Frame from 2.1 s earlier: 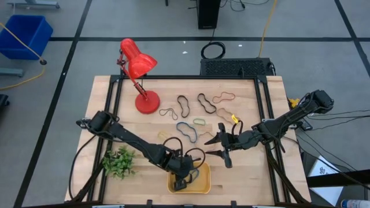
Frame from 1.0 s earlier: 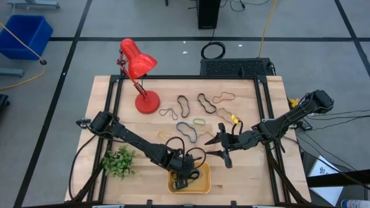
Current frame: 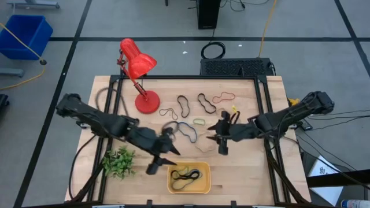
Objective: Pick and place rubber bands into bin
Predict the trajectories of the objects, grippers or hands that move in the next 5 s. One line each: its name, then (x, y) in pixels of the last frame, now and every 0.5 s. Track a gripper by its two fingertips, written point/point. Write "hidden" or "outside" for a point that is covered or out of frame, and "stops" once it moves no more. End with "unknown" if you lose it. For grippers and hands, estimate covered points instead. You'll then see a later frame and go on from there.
wide tan rubber band: (207, 142) (207, 142) (207, 142) (207, 142) (207, 142) (206, 142) (197, 152) (189, 163) (183, 173) (184, 179) (183, 180)
robot's left gripper: (180, 155)/(177, 165) (157, 135)/(155, 144) (154, 128)/(153, 137) stops
robot's right gripper: (207, 136)/(208, 129) (211, 130)/(213, 124) (212, 136)/(214, 131) (213, 137)/(215, 132) (213, 138)/(215, 133) (214, 137)/(214, 137) (205, 125)/(205, 125) (201, 137)/(201, 137) (190, 166)/(190, 166) (192, 175)/(192, 175) (192, 175)/(191, 174)

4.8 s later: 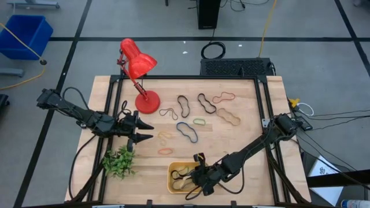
small orange rubber band: (165, 151) (165, 151) (165, 151) (165, 151) (165, 151) hidden hidden hidden hidden (172, 144) hidden
robot's left gripper: (154, 129)/(153, 136) (154, 129)/(153, 136) (154, 131)/(152, 139) (164, 137)/(163, 145) (167, 142)/(167, 149) (165, 146)/(165, 153) (165, 148)/(165, 152) (165, 149)/(166, 150) (168, 143)/(168, 143) (174, 148)/(174, 148) (184, 167)/(184, 167)
robot's right gripper: (192, 175)/(192, 174) (191, 174)/(190, 170) (192, 159)/(192, 150) (204, 134)/(207, 125) (209, 132)/(211, 123) stops

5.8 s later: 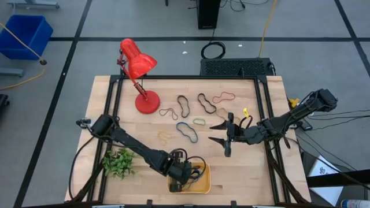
wide blue rubber band: (187, 132) (187, 132) (187, 132) (187, 132) (187, 132) (187, 132) (187, 132) (187, 132) (188, 132) (189, 132) (188, 140)
robot's left gripper: (184, 174)/(184, 174) (184, 173)/(184, 174) (183, 174)/(183, 178) (184, 171)/(183, 177) (170, 155)/(167, 161) (146, 133)/(144, 139) stops
robot's right gripper: (209, 137)/(210, 128) (209, 137)/(210, 128) (209, 137)/(210, 128) (209, 137)/(210, 128) (208, 135)/(209, 127) (200, 124)/(203, 116) (192, 136)/(193, 130) (194, 135)/(196, 130) (196, 138)/(197, 136) (196, 136)/(196, 136) (198, 121)/(198, 121)

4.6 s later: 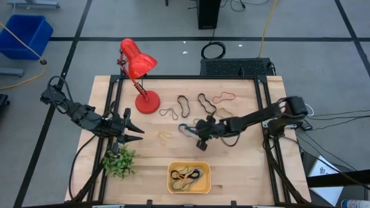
wide blue rubber band: (189, 132) (188, 142) (187, 153) (188, 166) (189, 175) (191, 176) stops
robot's left gripper: (145, 133)/(143, 139) (145, 133)/(143, 139) (145, 133)/(143, 139) (145, 134)/(143, 139) (145, 134)/(143, 139) (145, 134)/(143, 139) (145, 133)/(143, 138) (158, 124)/(159, 129) (156, 128)/(159, 131) (158, 130)/(161, 133) (156, 134)/(159, 136)
robot's right gripper: (195, 134)/(195, 134) (200, 119)/(200, 119) (192, 147)/(192, 147) (189, 174)/(189, 174) (195, 179)/(195, 179) (196, 179)/(195, 177) (196, 166)/(196, 158) (202, 133)/(205, 126) (204, 136)/(206, 129) stops

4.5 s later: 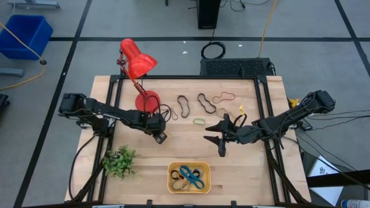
thin yellow rubber band: (165, 138) (165, 138) (165, 138) (166, 136) (171, 139) (181, 163) (186, 175) (188, 179) stops
robot's left gripper: (158, 130)/(161, 133) (156, 134)/(159, 136) (156, 135)/(157, 136) (159, 135)/(159, 135) (168, 131)/(168, 131) (176, 154)/(176, 154) (190, 177)/(190, 177) (189, 176)/(189, 176) (189, 175)/(189, 178) (189, 166)/(189, 173) (171, 137)/(171, 146)

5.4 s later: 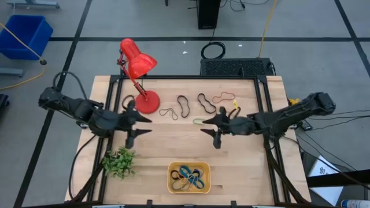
small green rubber band: (199, 121) (199, 121) (199, 121) (199, 121) (199, 123) (196, 137) (191, 162) (191, 173) (193, 175) stops
robot's right gripper: (201, 129)/(202, 123) (198, 125)/(200, 119) (199, 126)/(201, 120) (201, 125)/(201, 123) (198, 122)/(198, 122) (200, 135)/(200, 135) (195, 168)/(195, 168) (197, 175)/(197, 175) (197, 176)/(197, 174) (198, 169)/(196, 160) (205, 142)/(205, 133)

